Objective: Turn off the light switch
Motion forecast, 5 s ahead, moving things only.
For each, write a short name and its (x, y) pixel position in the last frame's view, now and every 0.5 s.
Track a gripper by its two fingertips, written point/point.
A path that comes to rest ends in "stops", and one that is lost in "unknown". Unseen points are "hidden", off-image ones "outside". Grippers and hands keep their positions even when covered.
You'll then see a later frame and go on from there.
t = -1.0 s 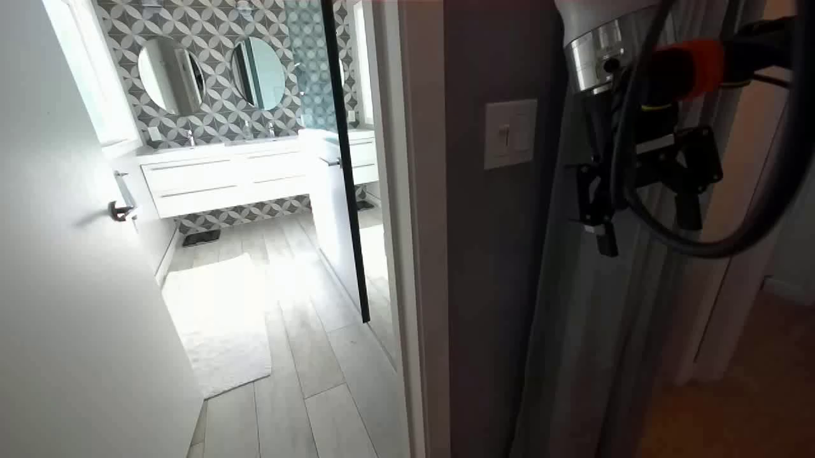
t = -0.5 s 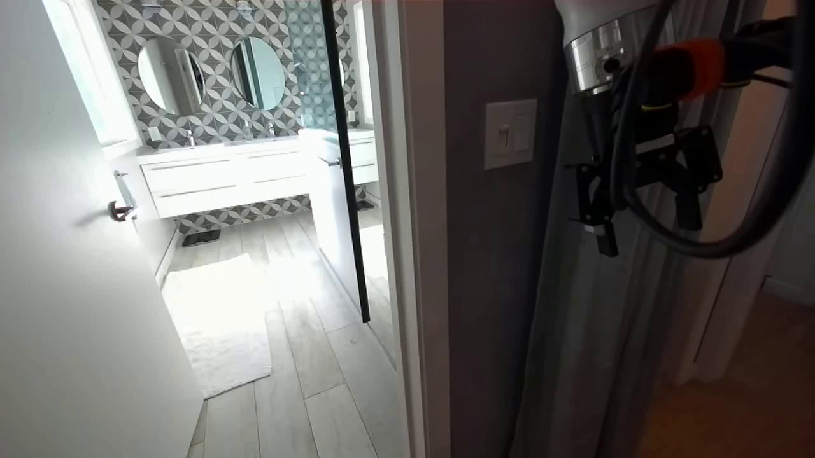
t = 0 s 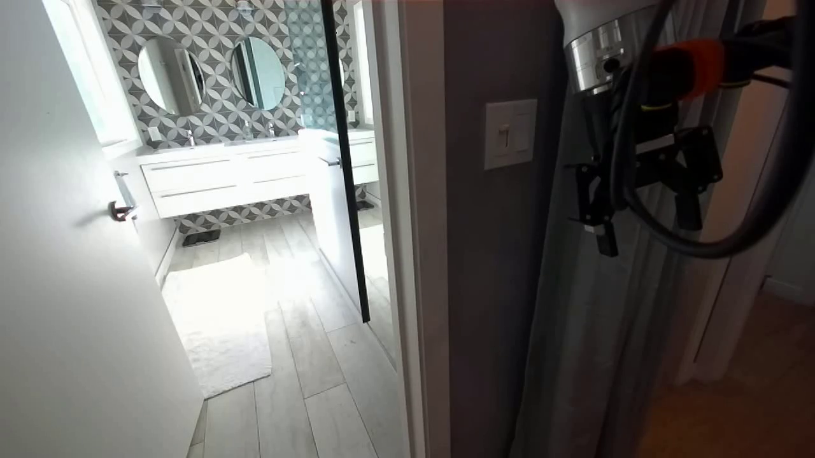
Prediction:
gripper: (689, 229)/(613, 254) (681, 229)/(606, 251) (636, 225)/(568, 234) (630, 233)/(563, 232) (619, 220)/(554, 216) (592, 157)/(541, 134) (569, 134)/(533, 95) (569, 134)/(533, 96) (574, 148)/(535, 111) (559, 167)/(526, 129) (545, 143)/(534, 126)

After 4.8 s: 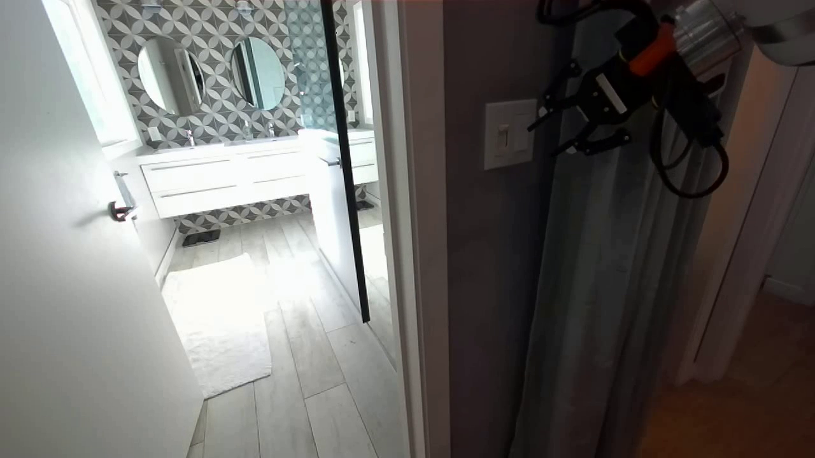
gripper: (549, 155)/(530, 129) (537, 134)/(535, 132) (527, 119)/(526, 118) (522, 115)/(522, 114) (521, 122)/(521, 121) (526, 127)/(525, 127) (523, 135)/(523, 134) (520, 144)/(520, 144) (524, 145)/(524, 145) (543, 154)/(543, 154) (557, 158)/(555, 155)

